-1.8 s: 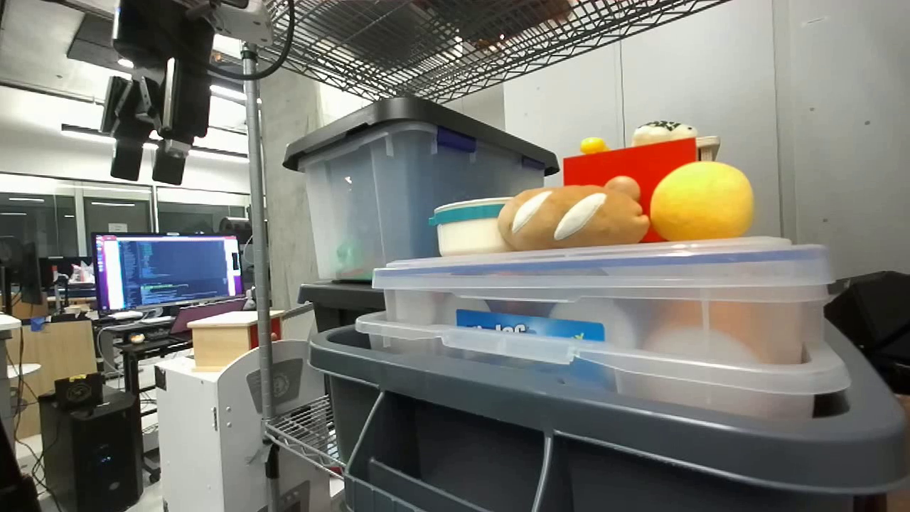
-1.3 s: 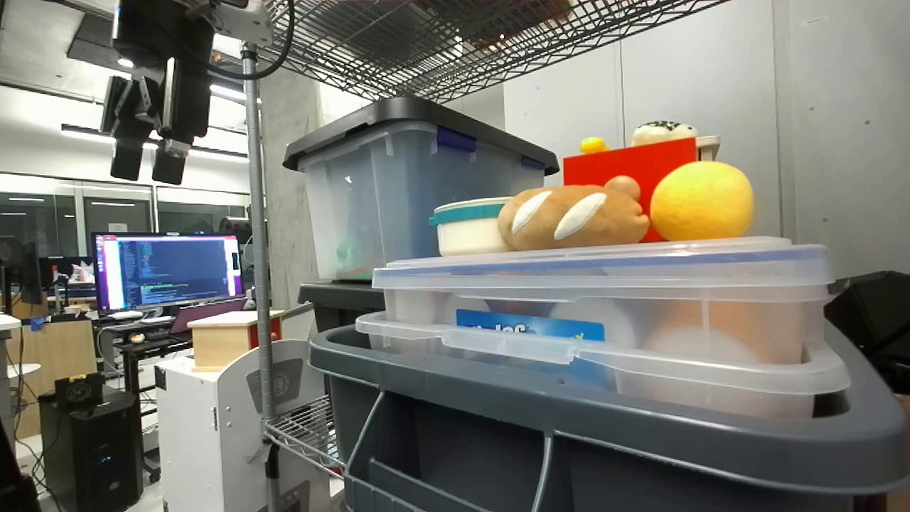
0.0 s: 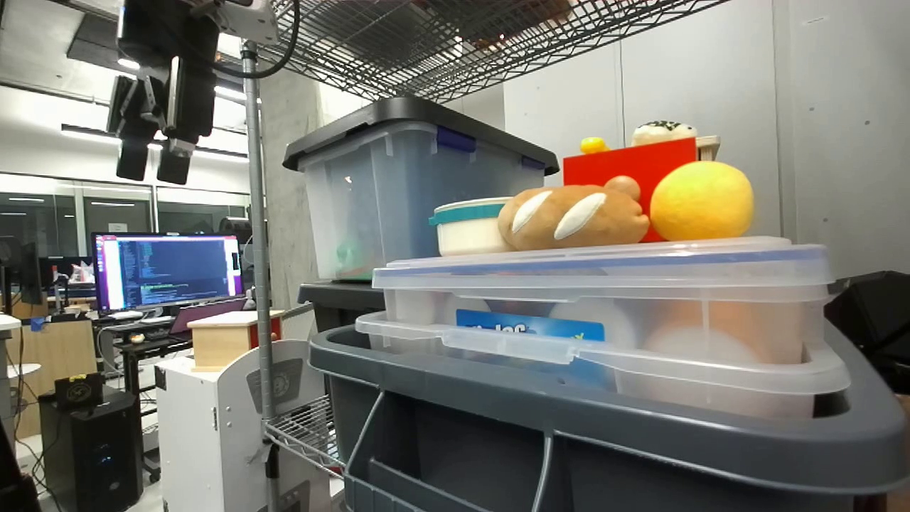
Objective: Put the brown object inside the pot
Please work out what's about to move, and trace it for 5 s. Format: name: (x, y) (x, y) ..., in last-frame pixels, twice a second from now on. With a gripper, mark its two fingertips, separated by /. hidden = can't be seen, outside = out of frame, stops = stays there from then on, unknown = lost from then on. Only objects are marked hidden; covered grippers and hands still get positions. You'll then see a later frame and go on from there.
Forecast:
gripper: (170, 182)/(132, 179) (205, 156)/(166, 161) (265, 112)/(220, 133) (345, 97)/(287, 123) (426, 103)/(353, 134) (525, 116)/(434, 154) (574, 151)/(474, 184) (589, 156)/(489, 188) (601, 178)/(503, 206) (597, 212)/(521, 230) (571, 219)/(549, 225)

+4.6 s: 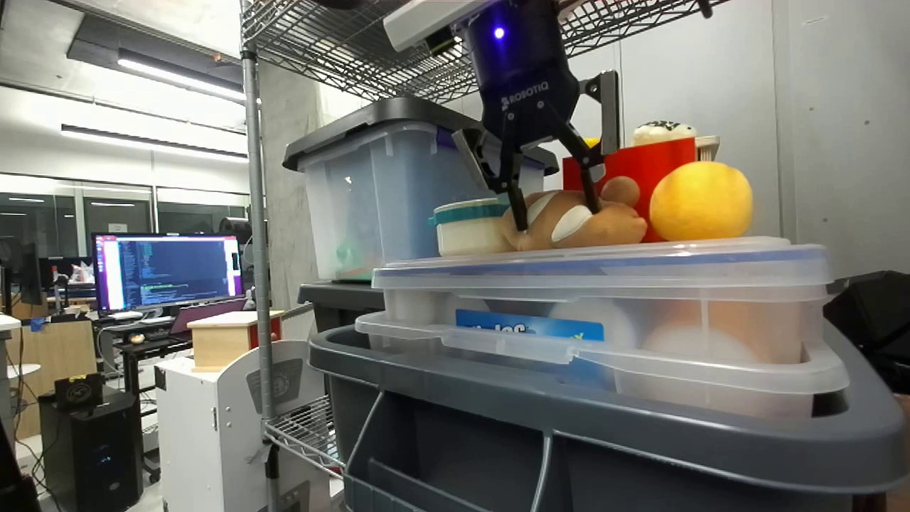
brown plush bread loaf: (570, 222) (565, 221) (557, 213) (541, 188) (530, 172) (502, 167) (484, 169) (487, 191) (479, 192) stops
gripper: (593, 214)/(528, 229) (567, 221)/(552, 224) (556, 209)/(545, 212) (539, 182)/(529, 185) (532, 166)/(522, 169) (498, 159)/(489, 162) (481, 160)/(473, 163) (492, 172)/(462, 182) (507, 141)/(442, 164) (503, 104)/(432, 131) (517, 83)/(436, 115)

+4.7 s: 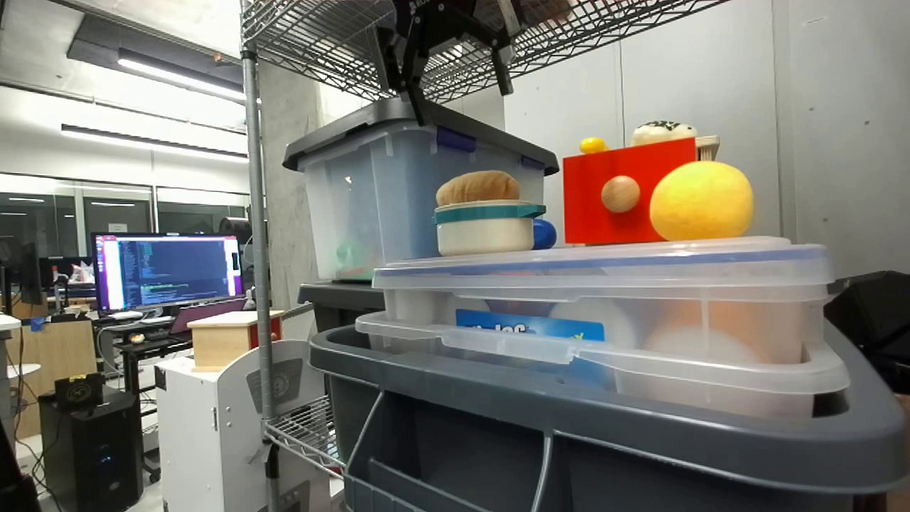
gripper: (505, 96)/(430, 124) (543, 77)/(452, 113) (591, 84)/(483, 123) (622, 99)/(508, 136) (702, 61)/(568, 109) (788, 48)/(626, 104) (817, 124)/(655, 162) (814, 145)/(663, 178) (768, 171)/(638, 195) (731, 193)/(665, 203) (719, 191)/(655, 201)

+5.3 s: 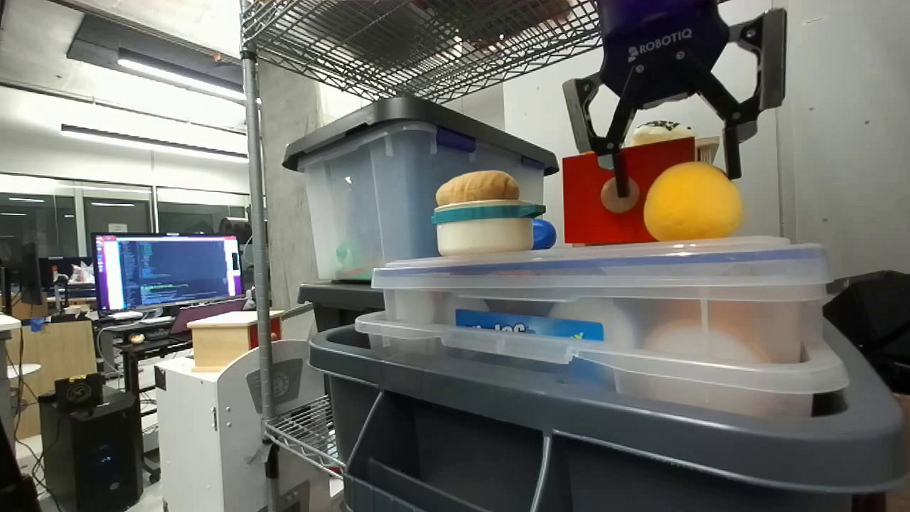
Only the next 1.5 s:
gripper: (728, 182)/(631, 198) (681, 167)/(569, 187) (536, 136)/(443, 154) (400, 84)/(321, 108)

